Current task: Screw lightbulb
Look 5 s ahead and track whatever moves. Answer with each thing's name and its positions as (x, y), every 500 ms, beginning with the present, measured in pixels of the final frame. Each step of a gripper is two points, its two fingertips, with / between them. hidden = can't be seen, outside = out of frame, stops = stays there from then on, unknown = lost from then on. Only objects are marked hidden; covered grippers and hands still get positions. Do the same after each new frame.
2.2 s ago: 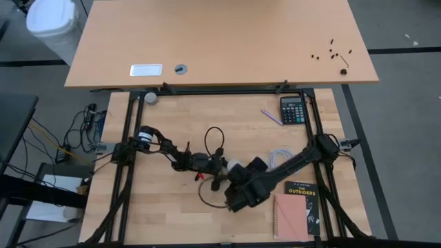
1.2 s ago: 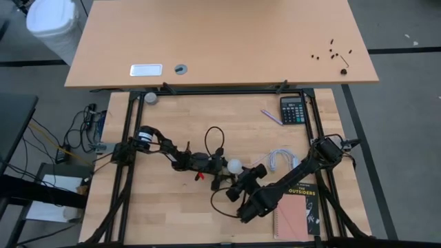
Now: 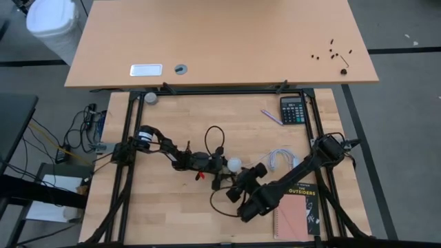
robot's right gripper: (231, 175)/(240, 167) (242, 169)/(251, 162) (240, 175)/(248, 168) (233, 170)/(241, 164) (248, 166)/(256, 160) (244, 175)/(253, 170) (243, 178)/(250, 172) (242, 186)/(248, 177) (247, 181)/(254, 172) (251, 179)/(257, 171) (245, 178)/(252, 170)

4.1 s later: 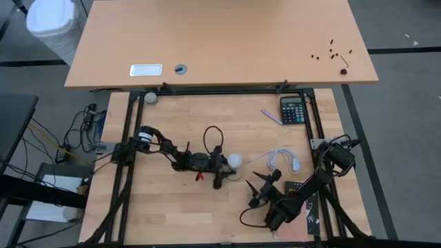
robot's left gripper: (236, 164)/(236, 172) (235, 162)/(236, 170) (235, 163)/(236, 171) (235, 165)/(236, 173) (235, 166)/(235, 175) (235, 166)/(235, 175) (235, 166)/(235, 175) (236, 164)/(236, 175) (236, 162)/(236, 176) (227, 152)/(226, 167) (226, 154)/(224, 169)
robot's right gripper: (247, 180)/(253, 172) (254, 179)/(260, 171) (243, 175)/(250, 167) (236, 174)/(243, 166) (229, 171)/(236, 163) (229, 168)/(234, 161) (230, 166)/(234, 160) (235, 162)/(240, 156) (240, 163)/(245, 157) (232, 166)/(235, 159) (222, 167)/(224, 159)

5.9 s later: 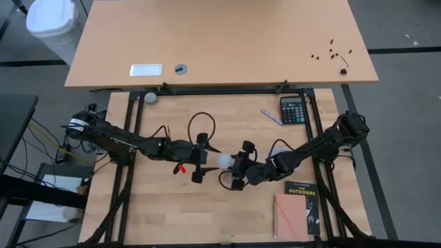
white light bulb: (225, 161) (223, 161) (224, 162) (223, 161) (224, 158) (223, 158) (221, 157) (218, 157) (214, 156) (206, 154) (199, 152)
robot's left gripper: (221, 152)/(219, 168) (226, 153)/(225, 168) (226, 154)/(225, 166) (224, 154)/(224, 166) (223, 152)/(223, 164) (221, 152)/(221, 161) (221, 152)/(221, 162) (218, 151)/(219, 160) (216, 152)/(217, 159) (206, 153)/(206, 160) (197, 153)/(198, 159)
robot's right gripper: (224, 163)/(226, 156) (220, 164)/(222, 157) (220, 166)/(221, 158) (223, 172)/(225, 159) (225, 171)/(227, 158) (222, 169)/(225, 157) (217, 171)/(219, 159) (221, 171)/(223, 159) (225, 172)/(226, 161) (232, 175)/(234, 164) (236, 174)/(239, 163)

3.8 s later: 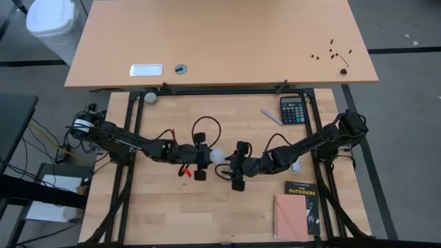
white light bulb: (217, 156) (209, 155) (202, 153) stops
robot's left gripper: (218, 152)/(219, 159) (210, 153)/(210, 159) (200, 152)/(201, 157) (196, 154)/(197, 160) (196, 153)/(197, 163) (196, 151)/(196, 162) (198, 144)/(199, 155) (199, 145)/(199, 158) (188, 154)/(187, 167) (181, 154)/(181, 166) (180, 158)/(180, 163)
robot's right gripper: (221, 171)/(223, 159) (231, 172)/(234, 160) (233, 176)/(236, 165) (237, 173)/(240, 162) (236, 173)/(239, 162) (236, 173)/(239, 162) (236, 173)/(239, 161) (239, 171)/(241, 158) (257, 168)/(257, 158) (261, 157)/(262, 149) (260, 158)/(261, 150)

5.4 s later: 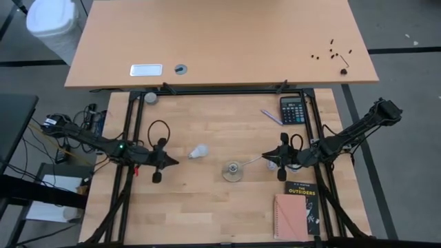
robot's right gripper: (261, 156)/(262, 154) (265, 157)/(265, 157) (266, 159)/(266, 159) (268, 160)/(268, 159) (268, 159)/(268, 158) (270, 158)/(271, 157) (272, 155)/(272, 154) stops

